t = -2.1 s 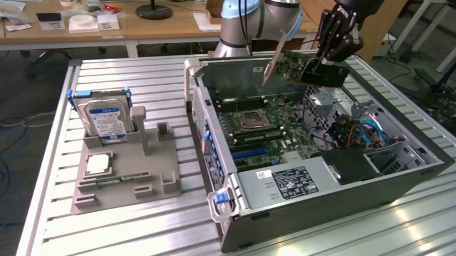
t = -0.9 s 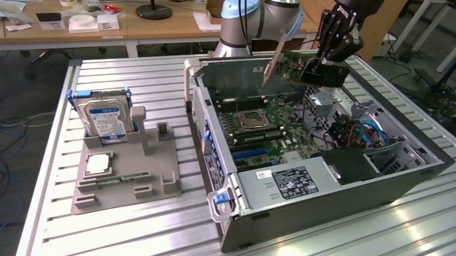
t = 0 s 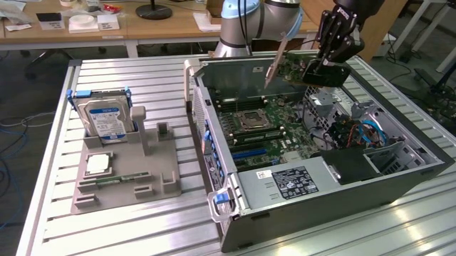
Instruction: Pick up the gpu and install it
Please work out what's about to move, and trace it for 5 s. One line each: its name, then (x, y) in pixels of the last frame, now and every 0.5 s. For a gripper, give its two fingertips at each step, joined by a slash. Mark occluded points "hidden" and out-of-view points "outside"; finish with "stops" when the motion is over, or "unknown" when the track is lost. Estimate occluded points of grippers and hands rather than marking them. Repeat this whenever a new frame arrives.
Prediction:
graphics card: (309, 70) (309, 71) (310, 73) (310, 73) (311, 74) (311, 75) (310, 76) (309, 77) (308, 78) (307, 79) (305, 81)
gripper: (317, 68)/(319, 72) (316, 68)/(320, 73) (316, 69)/(320, 74) (316, 70)/(320, 74) (318, 70)/(322, 75) (317, 71)/(322, 76) (317, 73)/(321, 78) (316, 73)/(321, 78) (315, 74)/(320, 79) (311, 75)/(315, 80) (309, 78)/(313, 83)

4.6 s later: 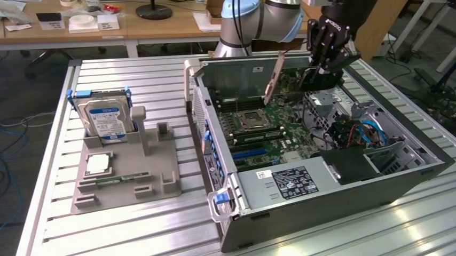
graphics card: (306, 79) (304, 82) (303, 83) (302, 84) (299, 86) (297, 89) (296, 91) (296, 91) (295, 93) (294, 95) (294, 96)
gripper: (311, 75)/(315, 80) (309, 78)/(313, 83) (308, 79)/(313, 84) (307, 80)/(311, 85) (304, 82)/(308, 87) (303, 86)/(307, 91) (302, 88)/(306, 93) (301, 88)/(305, 93) (301, 91)/(305, 96) stops

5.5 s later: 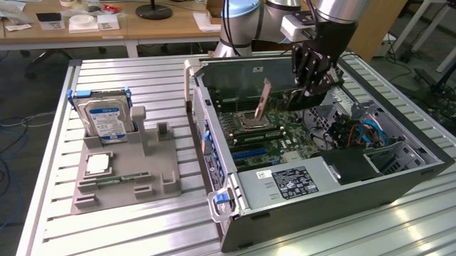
graphics card: (293, 98) (292, 99) (292, 100) (291, 101) (290, 102) (290, 103) (289, 103) (288, 104) (287, 104) stops
gripper: (297, 96)/(301, 101) (297, 96)/(301, 101) (296, 97)/(300, 103) (296, 98)/(300, 103) (296, 98)/(300, 103) (295, 99)/(299, 104) (295, 100)/(299, 105) (294, 101)/(298, 106) (293, 101)/(297, 106) stops

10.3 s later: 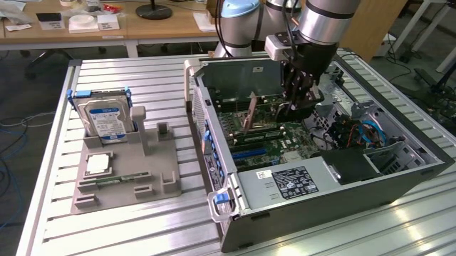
graphics card: (279, 112) (278, 112) (276, 113) (275, 115) (274, 117) (273, 119) (272, 121) (271, 122) (270, 123) stops
gripper: (286, 109)/(289, 114) (285, 109)/(289, 114) (283, 110)/(286, 115) (282, 112)/(285, 117) (281, 114)/(284, 119) (280, 116)/(284, 122) (280, 117)/(283, 123) (279, 118)/(282, 123) (277, 119)/(280, 124) (276, 120)/(279, 126) (275, 122)/(278, 127)

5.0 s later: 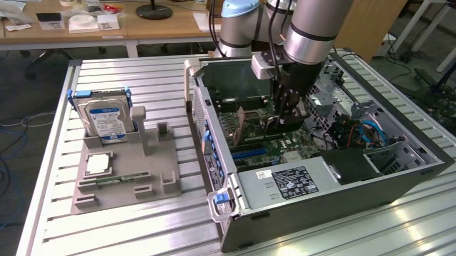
graphics card: (269, 125) (267, 126) (266, 128) (264, 129) (264, 130) (263, 131) (263, 132) (262, 133) stops
gripper: (275, 122)/(278, 127) (274, 123)/(277, 128) (272, 123)/(275, 129) (270, 125)/(273, 130) (269, 126)/(272, 131) (269, 127)/(272, 133) (269, 129)/(272, 134) (268, 129)/(271, 135) (266, 129)/(269, 135) stops

